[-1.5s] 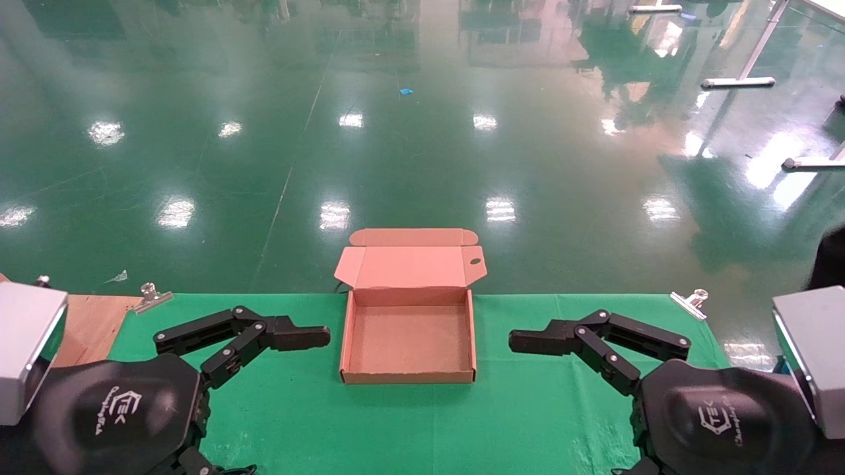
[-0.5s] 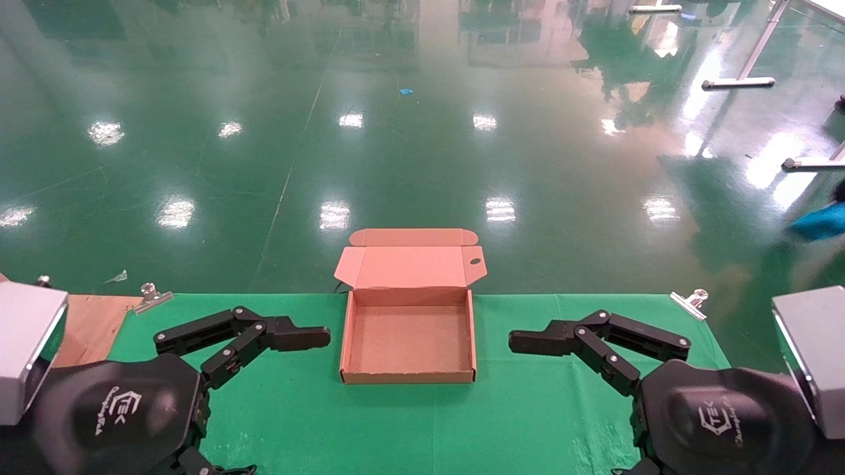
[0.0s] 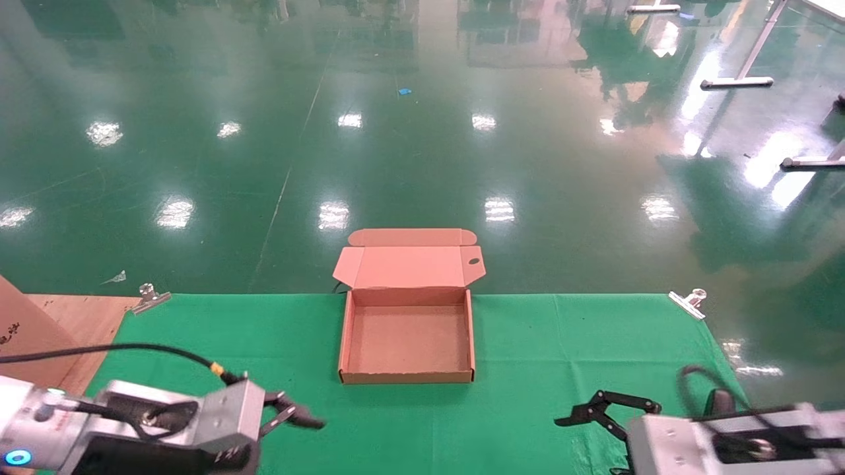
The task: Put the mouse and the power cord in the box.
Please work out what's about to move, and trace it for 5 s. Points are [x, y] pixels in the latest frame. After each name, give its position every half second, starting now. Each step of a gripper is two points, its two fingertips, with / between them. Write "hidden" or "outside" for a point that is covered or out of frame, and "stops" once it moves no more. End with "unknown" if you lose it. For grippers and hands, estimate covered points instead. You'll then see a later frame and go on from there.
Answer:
black wired mouse: [721, 412] [721, 412] [721, 412] [721, 412] [721, 412] [721, 412] [719, 414] [550, 422] [516, 400] [526, 371] [529, 347]
black bundled power cord: hidden hidden hidden [213, 471] [213, 471] [216, 471] [225, 463] [276, 336] [320, 274] [361, 236] [393, 225]
robot's left gripper: outside/[312, 426] outside/[227, 439] outside/[219, 453] outside/[209, 449] outside/[204, 454] outside outside/[210, 465] [265, 351]/[268, 340] [321, 260]/[325, 248] [336, 245]/[340, 234] [389, 241]/[390, 232]
robot's right gripper: outside/[565, 440] outside/[611, 445] outside/[644, 435] outside/[653, 450] outside/[654, 456] outside outside [591, 394]/[589, 388] [527, 301]/[526, 295] [511, 286]/[509, 281] [514, 300]/[513, 294]

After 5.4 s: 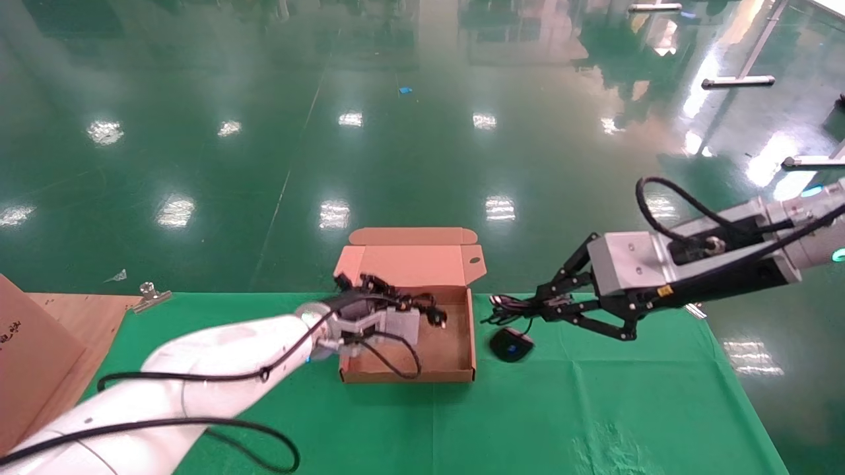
black wired mouse: [511, 344] [508, 383] [528, 380] [440, 321] [437, 312] [430, 315] stops
black bundled power cord: [393, 300] [400, 321] [401, 330] stops
robot's left gripper: [393, 301]/[394, 292] [396, 326]/[397, 317] [394, 329]/[395, 312] [369, 351]/[373, 311] [325, 367]/[328, 311] [313, 370]/[313, 315] [313, 369]/[313, 314] [321, 368]/[318, 312] [340, 362]/[330, 301] [345, 364]/[332, 295] [334, 394]/[325, 307]
robot's right gripper: [530, 320]/[529, 315] [532, 332]/[531, 327] [505, 323]/[504, 318] [444, 281]/[443, 276] [424, 288]/[423, 284] [422, 318]/[422, 314] [421, 319]/[420, 313] [421, 328]/[419, 308] [423, 343]/[431, 298] [441, 357]/[458, 295] [475, 401]/[489, 318]

